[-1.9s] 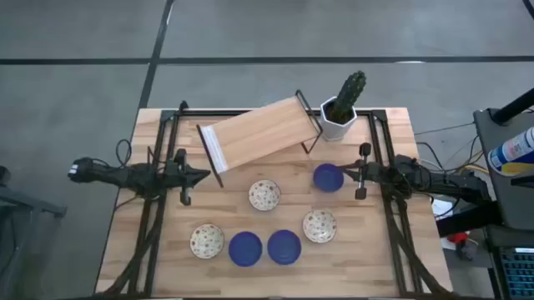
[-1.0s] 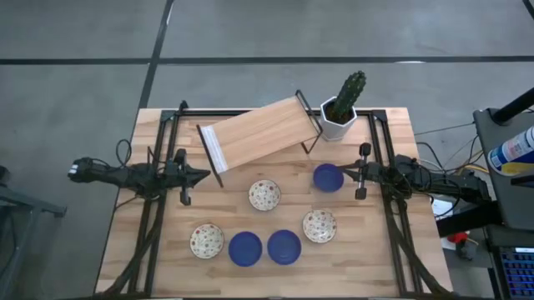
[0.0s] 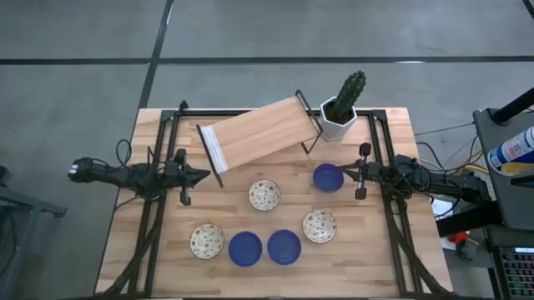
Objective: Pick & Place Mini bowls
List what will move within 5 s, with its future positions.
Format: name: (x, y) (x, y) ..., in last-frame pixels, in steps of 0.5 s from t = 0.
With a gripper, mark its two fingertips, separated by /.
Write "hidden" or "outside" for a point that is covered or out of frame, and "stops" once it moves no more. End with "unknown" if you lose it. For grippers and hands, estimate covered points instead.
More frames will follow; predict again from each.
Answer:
blue mini bowl: (328, 178) (328, 178) (328, 178) (328, 178) (328, 178) (328, 178) (327, 177) (327, 176) (323, 172) (309, 159) (299, 137)
robot's right gripper: (336, 168)/(336, 168) (336, 168)/(336, 168) (338, 168)/(338, 168) (333, 176)/(332, 174) (333, 189)/(333, 184) (330, 194)/(330, 189) (328, 196)/(327, 192) (327, 194)/(326, 191) (326, 191)/(326, 191) (313, 182)/(313, 182) (300, 155)/(300, 155)

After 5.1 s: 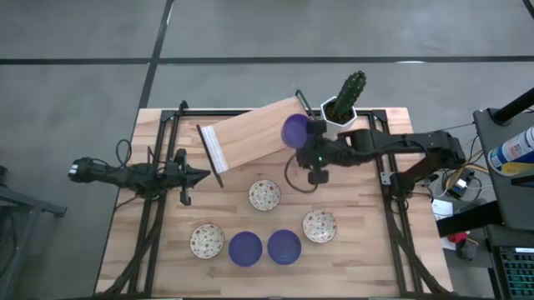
blue mini bowl: (297, 131) (291, 121) (288, 117) (290, 118) (290, 118) (290, 118) hidden (290, 118) stops
robot's right gripper: (299, 149)/(299, 149) (291, 136)/(291, 136) (287, 127)/(287, 127) (292, 130)/(292, 130) (291, 132)/(291, 132) (291, 132)/(291, 127) (286, 152)/(285, 146) (287, 210)/(285, 205) (288, 244)/(286, 239) (290, 264)/(288, 260) (295, 267)/(292, 262)

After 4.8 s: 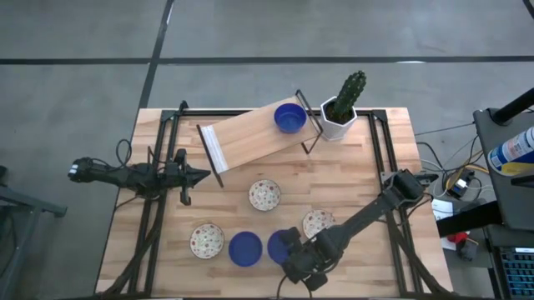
blue mini bowl: (284, 247) (284, 247) (284, 247) (284, 247) (286, 243) (286, 207) (286, 164) (286, 121) (288, 118) (290, 114) (291, 112)
robot's right gripper: (293, 266)/(290, 261) (295, 267)/(293, 263) (296, 264)/(294, 260) (295, 263)/(293, 259) (294, 259)/(293, 258) (285, 254)/(285, 254) (283, 205)/(283, 205) (288, 141)/(288, 141) (292, 116)/(292, 116) (287, 121)/(287, 121) (290, 124)/(290, 124)

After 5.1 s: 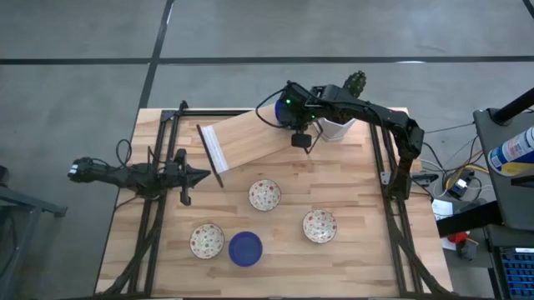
robot's right gripper: (290, 124)/(290, 124) (290, 125)/(290, 125) (289, 127)/(289, 121) (287, 118)/(287, 115) (287, 119)/(287, 119) (288, 122)/(288, 122) (288, 123)/(288, 123) (287, 125)/(287, 125) (276, 165)/(276, 165) (265, 224)/(262, 220) (263, 241)/(259, 233)

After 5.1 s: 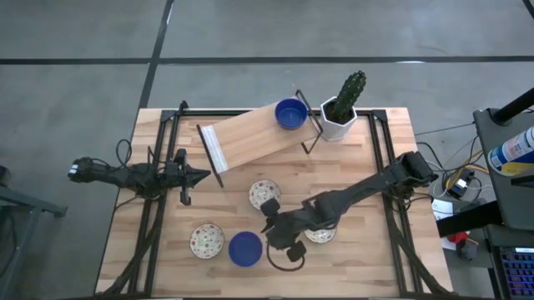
white floral mini bowl: (320, 226) (320, 226) (320, 226) (320, 226) (319, 221) (315, 217) (298, 206) (280, 183) (271, 156) (263, 135) (259, 130)
robot's right gripper: (265, 241)/(261, 233) (294, 242)/(292, 236) (308, 249)/(308, 243) (318, 246)/(318, 241) (319, 239)/(319, 238) (316, 233)/(316, 233) (301, 223)/(301, 223) (283, 198)/(283, 198) (274, 167)/(274, 167) (271, 150)/(271, 150) (268, 145)/(268, 145)

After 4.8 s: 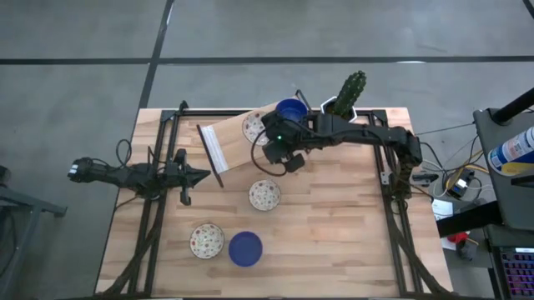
white floral mini bowl: (259, 127) (259, 133) (252, 126) (248, 130) (251, 131) stops
robot's right gripper: (268, 143)/(268, 143) (269, 145)/(269, 145) (262, 139)/(262, 139) (258, 142)/(258, 142) (261, 144)/(261, 144) (262, 145)/(260, 143) (262, 148)/(258, 140) (273, 146)/(271, 139) (283, 146)/(283, 146) (299, 167)/(299, 167) (309, 176)/(309, 176)

